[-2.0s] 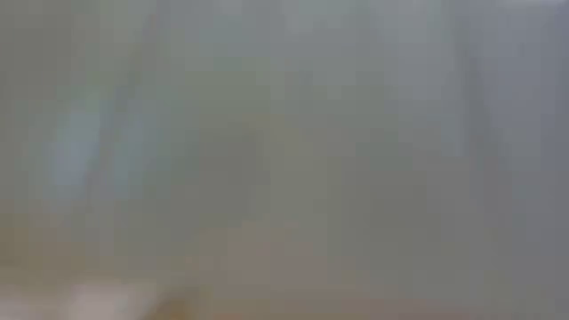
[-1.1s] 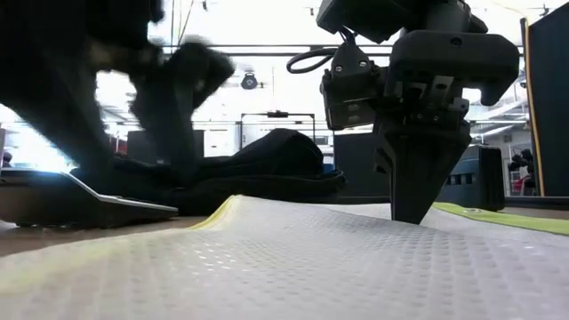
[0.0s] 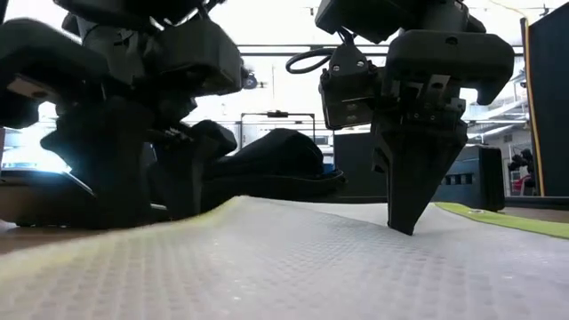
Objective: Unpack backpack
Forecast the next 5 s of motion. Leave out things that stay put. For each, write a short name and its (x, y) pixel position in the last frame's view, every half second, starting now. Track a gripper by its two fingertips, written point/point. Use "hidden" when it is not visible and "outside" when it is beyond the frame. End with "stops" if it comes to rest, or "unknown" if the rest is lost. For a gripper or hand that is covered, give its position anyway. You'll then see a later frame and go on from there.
white mesh pouch with yellow zipper: (311, 251) (304, 245) (293, 227) (293, 208) (293, 203) (308, 175) (325, 165) (342, 164) (413, 176) (437, 210) (444, 216)
black pen: hidden hidden hidden hidden hidden hidden hidden hidden (436, 235) (473, 239) (485, 239)
robot's left gripper: (190, 232)/(151, 235) (226, 217)/(201, 221) (277, 183)/(247, 187) (317, 199)/(289, 217) (320, 201)/(293, 220) (320, 192)/(286, 220) (317, 167)/(285, 203) (325, 187)/(292, 229) (331, 187)/(298, 229) (331, 187)/(299, 229) (342, 176)/(312, 219)
robot's right gripper: (398, 234)/(398, 234) (396, 233)/(396, 233) (393, 232)/(393, 232) (386, 228)/(386, 228) (381, 224)/(381, 224) (385, 227)/(385, 227) (356, 212)/(356, 212) (340, 190)/(340, 190) (364, 159)/(364, 159) (454, 192)/(454, 192) (526, 192)/(526, 192)

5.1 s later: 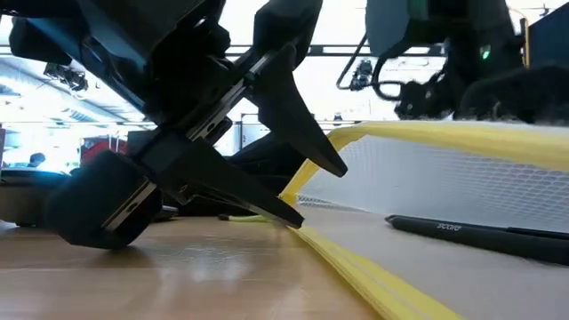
white mesh pouch with yellow zipper: (445, 216) (378, 188) (311, 160) (306, 160) (302, 160) (302, 160) (299, 156) (357, 147) (387, 151) (373, 160) (335, 160)
robot's left gripper: (344, 175)/(315, 217) (355, 170)/(328, 210) (341, 200)/(306, 239) (321, 206)/(273, 250) (346, 198)/(311, 231) (328, 248)/(290, 278) (306, 263)/(305, 264) (239, 215)/(238, 215) (314, 177)/(302, 185) (335, 238)/(305, 260) (289, 271)/(287, 272)
robot's right gripper: (523, 206)/(523, 206) (499, 243)/(499, 243) (447, 240)/(447, 240) (440, 238)/(440, 238) (427, 236)/(427, 236) (419, 232)/(419, 232) (458, 236)/(458, 236) (492, 230)/(492, 230) (486, 233)/(486, 233) (477, 235)/(477, 235) (477, 235)/(477, 235)

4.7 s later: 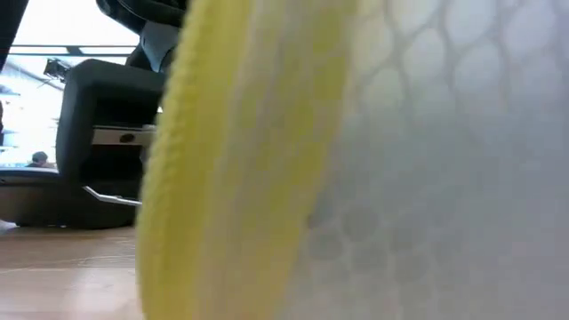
white mesh pouch with yellow zipper: (365, 160) (315, 160) (292, 160) (286, 160) (284, 160) (284, 160) (285, 158) (287, 155) (289, 152) (290, 150) (292, 148)
robot's left gripper: (309, 257)/(287, 266) (278, 246)/(278, 247) (176, 134)/(176, 134) (124, 61)/(124, 61) (26, 130)/(26, 130) (44, 131)/(22, 127) (89, 86)/(52, 74) (200, 199)/(172, 202) (225, 165)/(198, 166) (295, 131)/(282, 136) (240, 200)/(221, 211)
robot's right gripper: (477, 235)/(477, 235) (479, 235)/(479, 235) (486, 234)/(486, 234) (483, 236)/(483, 236) (486, 237)/(486, 237) (488, 237)/(488, 237) (487, 237)/(487, 237) (450, 235)/(450, 235) (443, 233)/(443, 233) stops

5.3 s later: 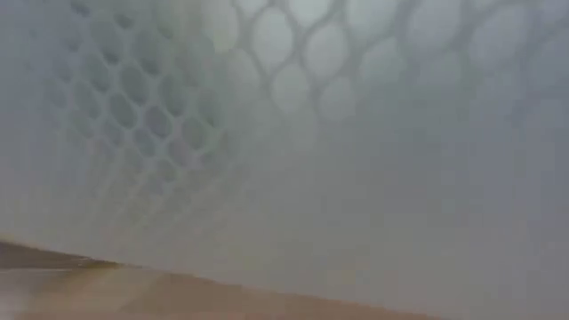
white mesh pouch with yellow zipper: (293, 147) (307, 147) (321, 147) (325, 147) (351, 149) (367, 141) (367, 135) (350, 139) (350, 157) (399, 216) (396, 251)
black pen: hidden hidden hidden hidden hidden hidden hidden hidden hidden (228, 163) (153, 129)
robot's left gripper: (226, 204)/(204, 216) (276, 159)/(211, 186) (292, 146)/(226, 179) (290, 150)/(228, 179) (302, 195)/(262, 221) (341, 203)/(314, 234) (314, 240)/(282, 257) (253, 274)/(240, 278) (218, 270)/(217, 270) (228, 148)/(228, 148) (147, 119)/(147, 119)
robot's right gripper: (439, 232)/(439, 232) (408, 225)/(408, 225) (402, 197)/(402, 197) (467, 141)/(467, 141) (517, 236)/(517, 236) (441, 236)/(441, 236) (429, 236)/(429, 236) (432, 237)/(432, 237) (431, 237)/(431, 237) (455, 237)/(455, 237) (458, 238)/(458, 238)

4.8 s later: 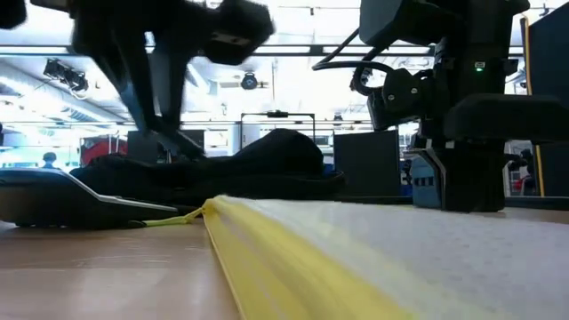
white mesh pouch with yellow zipper: (396, 251) (396, 251) (396, 251) (396, 251) (409, 249) stops
black pen: (171, 136) (117, 115) (102, 160) hidden hidden hidden hidden hidden hidden hidden hidden
white and pink box: hidden hidden hidden hidden hidden hidden hidden hidden (6, 148) (14, 116) (18, 116)
robot's left gripper: (169, 131)/(169, 131) (134, 118)/(134, 118) (128, 166)/(123, 167) (158, 120)/(136, 116) (81, 25)/outside outside outside outside outside outside outside
robot's right gripper: (458, 237)/(458, 237) (457, 238)/(457, 238) (457, 238)/(457, 238) (454, 235)/(454, 235) (430, 194)/(430, 194) (411, 187)/(411, 187) (408, 186)/(408, 186) (396, 182)/(396, 182) (318, 97)/(318, 97) (288, 28)/(288, 28) (256, 70)/(256, 70)

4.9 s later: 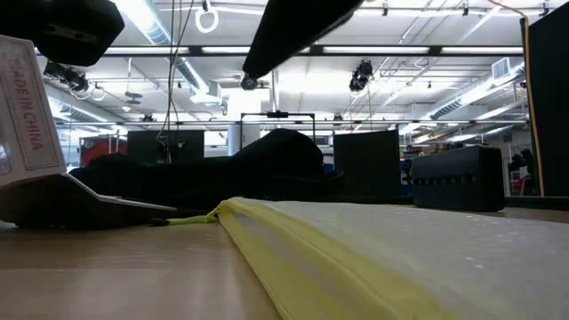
white mesh pouch with yellow zipper: (409, 249) (409, 249) (409, 249) (409, 249) (414, 252) (443, 245) (448, 247) (449, 247) (454, 246) stops
white and pink box: (18, 116) (17, 116) (17, 115) (16, 114) (20, 112) (20, 113) (20, 113) (27, 106) (28, 105) (29, 101) (29, 98)
robot's left gripper: outside outside outside outside (3, 120)/outside (3, 120)/outside (4, 120)/outside (15, 114)/outside (18, 113)/(1, 113) (18, 109)/(1, 109) (18, 107)/(1, 107)
robot's right gripper: (254, 73)/(254, 73) (224, 101)/(229, 108) (228, 179)/(243, 167) (215, 172)/(231, 166) (209, 231)/(225, 214) (289, 206)/(292, 193) (333, 196)/(330, 185) (278, 126)/(277, 126) (405, 233)/(384, 214) (507, 157)/(496, 148) (454, 159)/(454, 159)

